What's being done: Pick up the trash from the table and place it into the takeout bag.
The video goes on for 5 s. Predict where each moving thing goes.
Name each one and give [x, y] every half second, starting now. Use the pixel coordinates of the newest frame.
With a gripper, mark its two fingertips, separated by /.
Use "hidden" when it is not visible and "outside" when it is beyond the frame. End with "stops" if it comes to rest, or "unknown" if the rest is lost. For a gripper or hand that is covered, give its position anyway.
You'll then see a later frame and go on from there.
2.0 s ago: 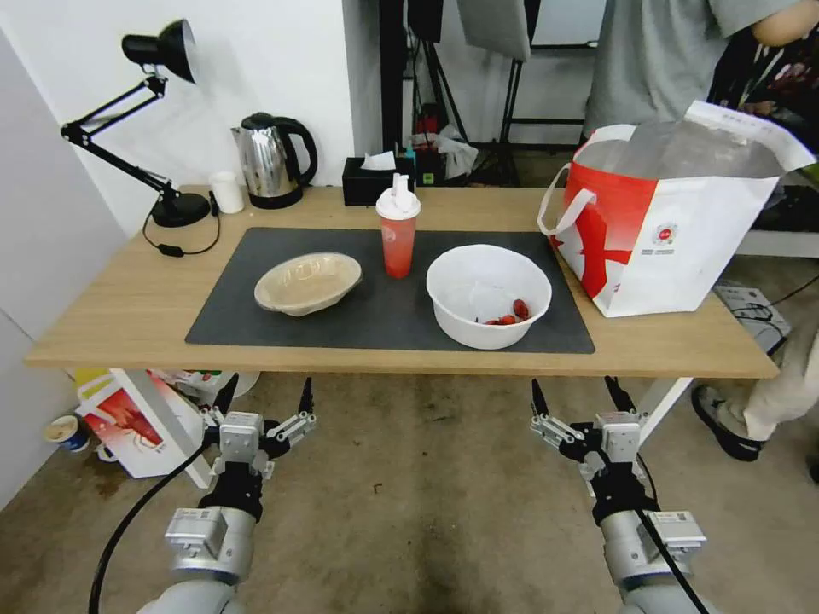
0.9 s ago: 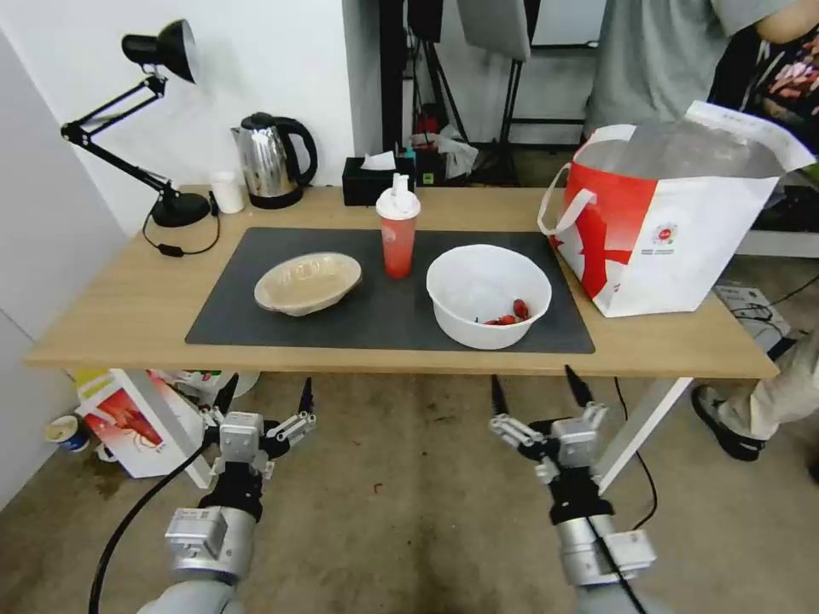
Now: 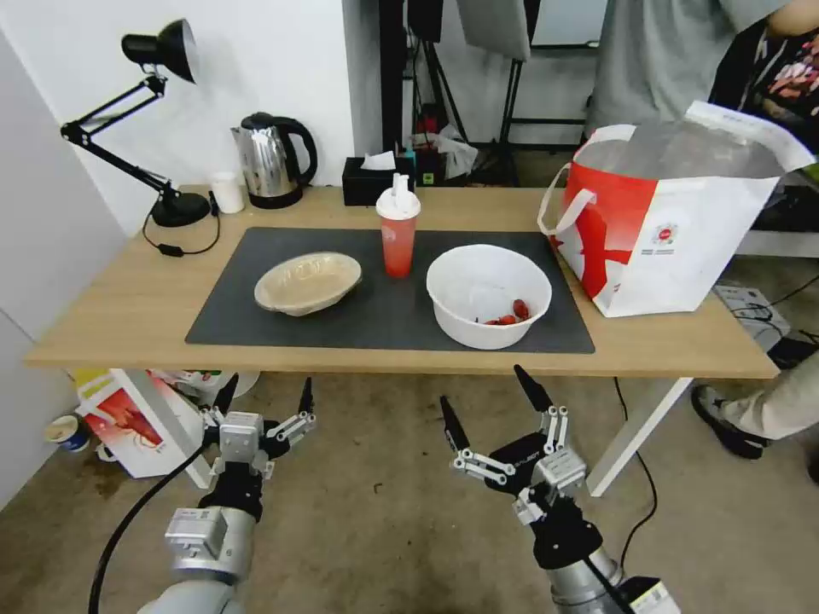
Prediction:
robot's right gripper: [514, 367]/[443, 398] [527, 345]/[459, 370] [526, 339]/[457, 369] [534, 326]/[463, 360] [544, 313]/[477, 341] [545, 311]/[488, 333] [544, 301]/[489, 318] [526, 271]/[473, 290] [499, 273]/[450, 303] [513, 277]/[467, 304] [508, 272]/[463, 300]

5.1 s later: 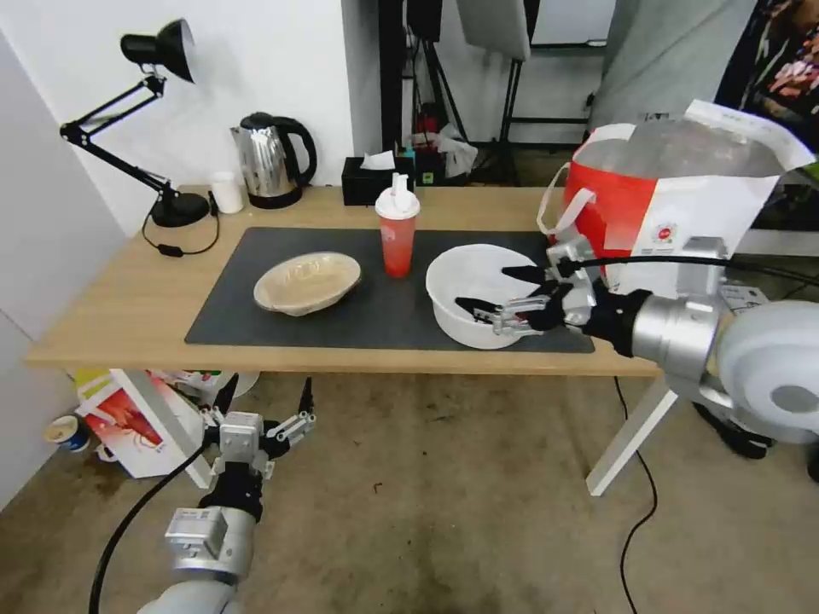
robot's right gripper: [499, 270]/[454, 298] [454, 275]/[409, 306] [460, 278]/[416, 306] [463, 275]/[420, 302] [452, 271]/[409, 296] [449, 268]/[403, 293] [452, 276]/[407, 299] [457, 286]/[413, 308] [457, 290]/[414, 312] [454, 297]/[414, 318] [446, 313]/[427, 322]

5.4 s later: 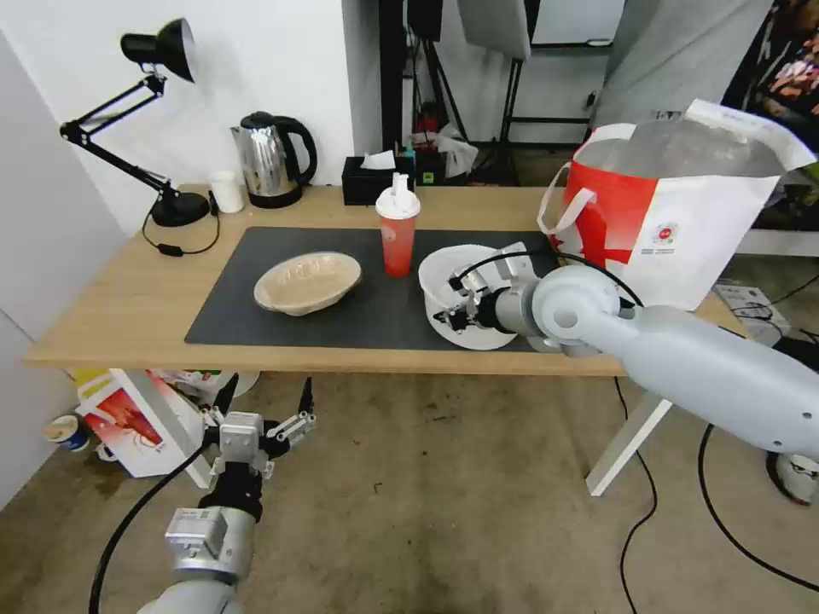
white plastic bowl with food scraps: [479, 296] [485, 293] [484, 271] [467, 248] [451, 209] [455, 159] [478, 114] [521, 81] [585, 82] [650, 84] [682, 101]
robot's right gripper: [436, 315]/[435, 316] [440, 308]/[440, 308] [434, 275]/[434, 275] [419, 262]/[419, 262] [402, 229]/[402, 229] [404, 181]/[404, 181] [412, 159]/[412, 159] [446, 107]/[446, 107] [540, 77]/[539, 77] [605, 90]/[604, 90] [638, 103]/[637, 103]

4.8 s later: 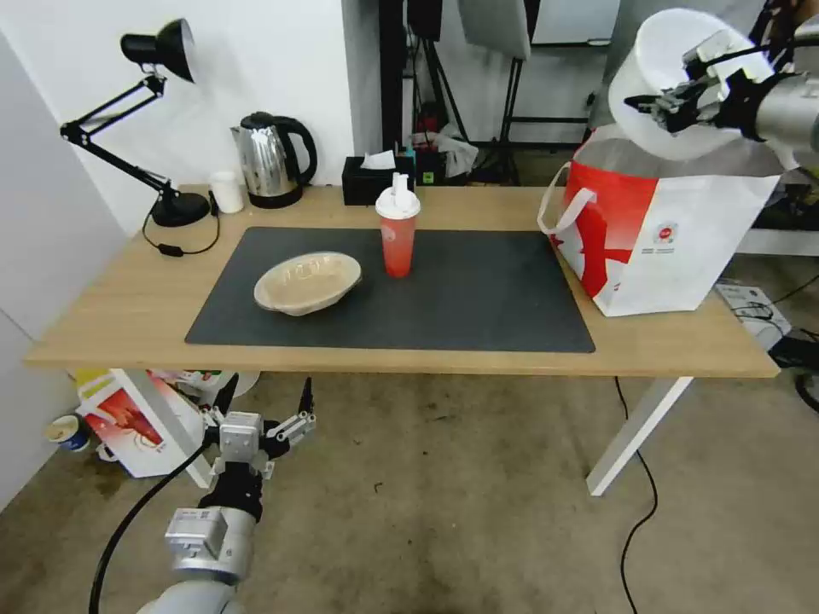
white plastic bowl with food scraps: [688, 84] [673, 126] [658, 168] [648, 204] [653, 212] [653, 212] hidden [653, 212] stops
robot's right gripper: [628, 98]/[627, 99] [635, 116]/[635, 116] [628, 126]/[628, 126] [645, 115]/[618, 134] [663, 106]/[609, 142] [633, 54]/[572, 83] [561, 63]/[495, 83] [592, 154]/[515, 170] [632, 256]/[547, 257] [661, 330]/[572, 317] [626, 359]/[541, 349]

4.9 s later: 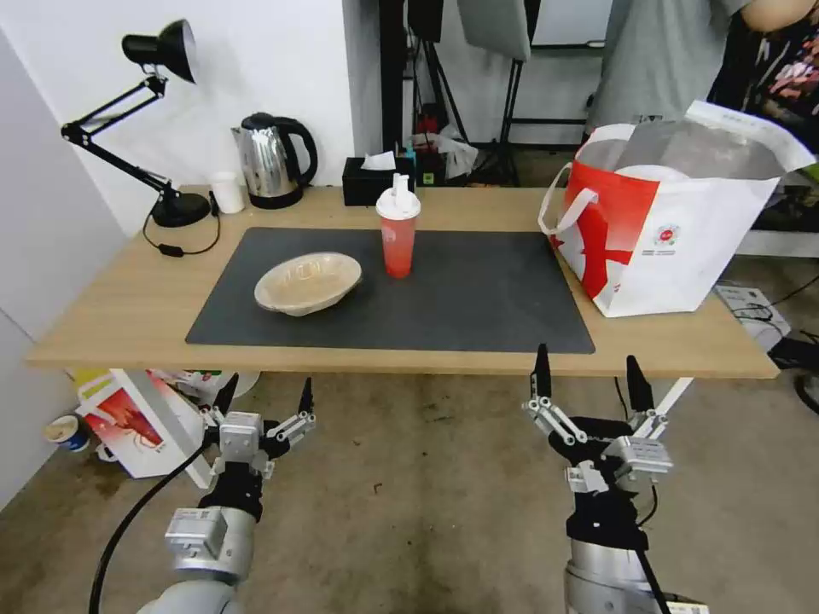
robot's right gripper: [630, 355]/[545, 344] [618, 364]/[533, 357] [613, 364]/[528, 358] [604, 363]/[520, 361] [581, 311]/[505, 323] [547, 265]/[483, 283] [509, 231]/[452, 248] [474, 241]/[425, 256] [459, 231]/[412, 243] [441, 230]/[395, 240] [430, 234]/[385, 246]

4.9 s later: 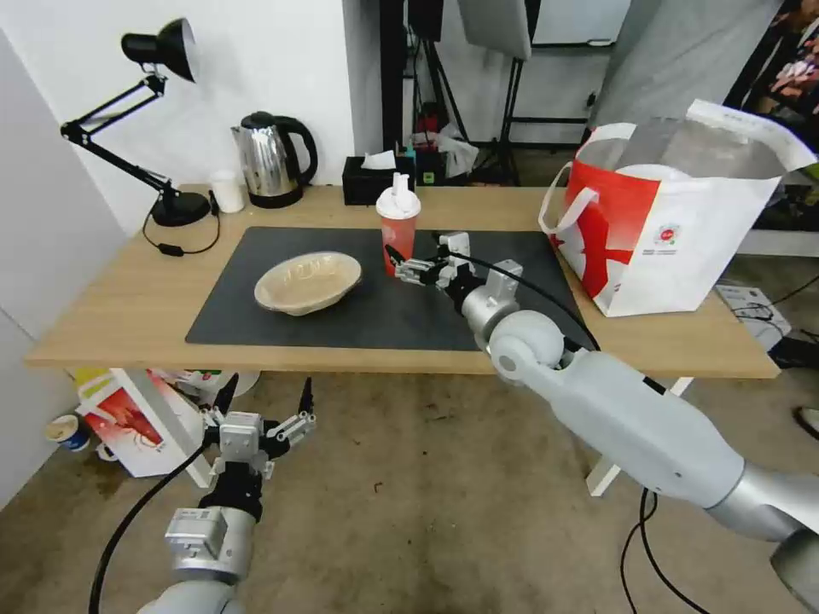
robot's right gripper: [432, 234]/[387, 246] [431, 234]/[387, 246] [430, 230]/[386, 242] [436, 231]/[393, 242] [430, 234]/[387, 245] [418, 236]/[387, 244] [405, 239]/[398, 241] [403, 240]/[402, 240] [408, 242]/[398, 245] [448, 241]/[411, 253] [447, 239]/[402, 252]

